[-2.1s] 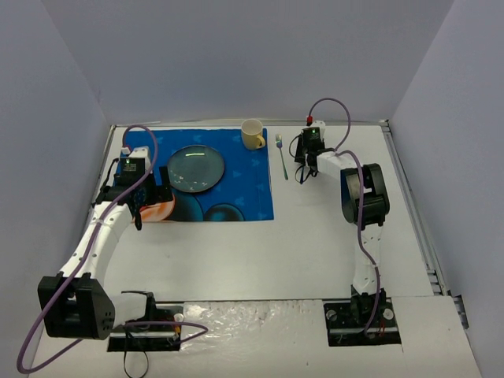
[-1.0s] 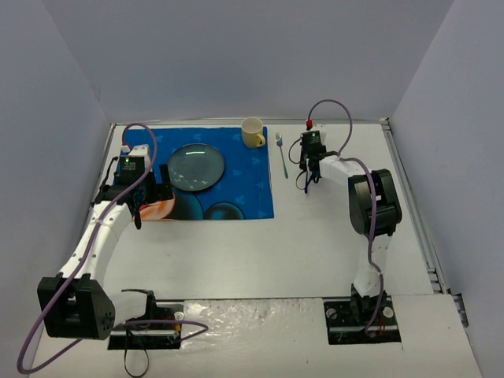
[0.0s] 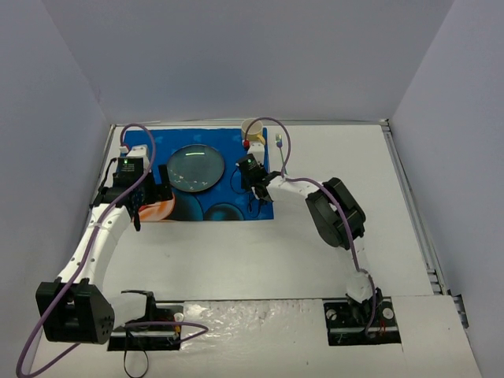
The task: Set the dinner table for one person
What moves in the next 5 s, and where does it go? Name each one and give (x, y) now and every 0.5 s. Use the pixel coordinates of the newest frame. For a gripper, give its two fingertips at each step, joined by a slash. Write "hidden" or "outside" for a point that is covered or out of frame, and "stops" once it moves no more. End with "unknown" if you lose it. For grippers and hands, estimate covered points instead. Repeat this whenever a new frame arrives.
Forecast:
iridescent fork: (281, 155) (281, 155) (281, 155) hidden hidden (281, 155) (283, 156) (297, 184) (281, 195) (262, 196) (253, 200)
robot's left gripper: (140, 199)/(168, 194) (140, 199)/(168, 194) (140, 199)/(168, 194) (140, 199)/(168, 194) (140, 199)/(168, 194) (140, 199)/(168, 194) (140, 199)/(168, 194) (142, 199)/(170, 194) (153, 201)/(179, 194) (180, 201)/(206, 195) (214, 187)/(235, 182)
robot's right gripper: (247, 180)/(247, 180) (247, 180)/(247, 180) (243, 180)/(250, 180) (268, 159)/(278, 159) (279, 164)/(287, 163) (279, 154)/(284, 153) (282, 152)/(282, 152) (296, 178)/(296, 178) (277, 185)/(277, 185) (254, 193)/(254, 193) (248, 193)/(248, 193)

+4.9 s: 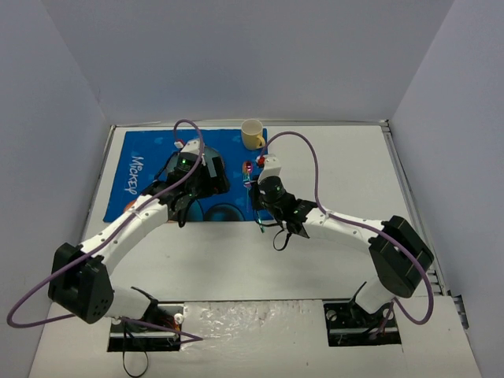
iridescent fork: (254, 200) (251, 201) (250, 202) (249, 203) (252, 202) (236, 199) (186, 191) (150, 182) (145, 182) (143, 187) (144, 189)
robot's left gripper: (206, 188)/(229, 183) (228, 178)/(243, 174) (240, 176)/(249, 174) (246, 175)/(249, 174) (245, 176)/(245, 176) (238, 175)/(238, 175) (184, 164)/(184, 164) (149, 154)/(149, 154) (146, 157)/(146, 157) (148, 164)/(148, 164) (145, 164)/(145, 164)
robot's right gripper: (250, 193)/(250, 193) (249, 194)/(249, 194) (247, 194)/(247, 194) (247, 194)/(247, 194) (247, 194)/(247, 194) (239, 197)/(257, 195) (260, 186)/(287, 183) (285, 189)/(311, 187) (294, 190)/(320, 190) (292, 195)/(317, 195) (291, 196)/(316, 197)

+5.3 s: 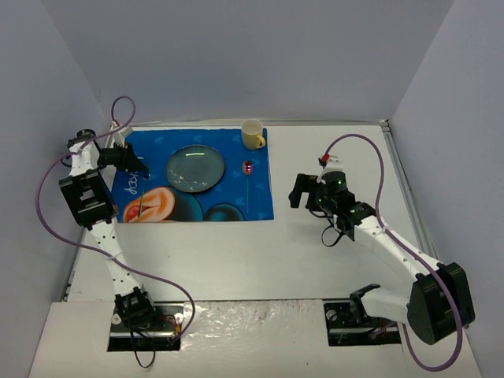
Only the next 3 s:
robot's left gripper: (146, 167)/(147, 167) (138, 171)/(144, 172) (113, 154)/(137, 156) (101, 180)/(135, 176) (89, 202)/(126, 196) (86, 203)/(124, 195) (82, 203)/(120, 194)
robot's right gripper: (291, 197)/(315, 198) (290, 197)/(315, 198) (294, 191)/(319, 192) (308, 179)/(336, 180) (331, 160)/(363, 162) (347, 163)/(381, 165) (356, 164)/(391, 167)

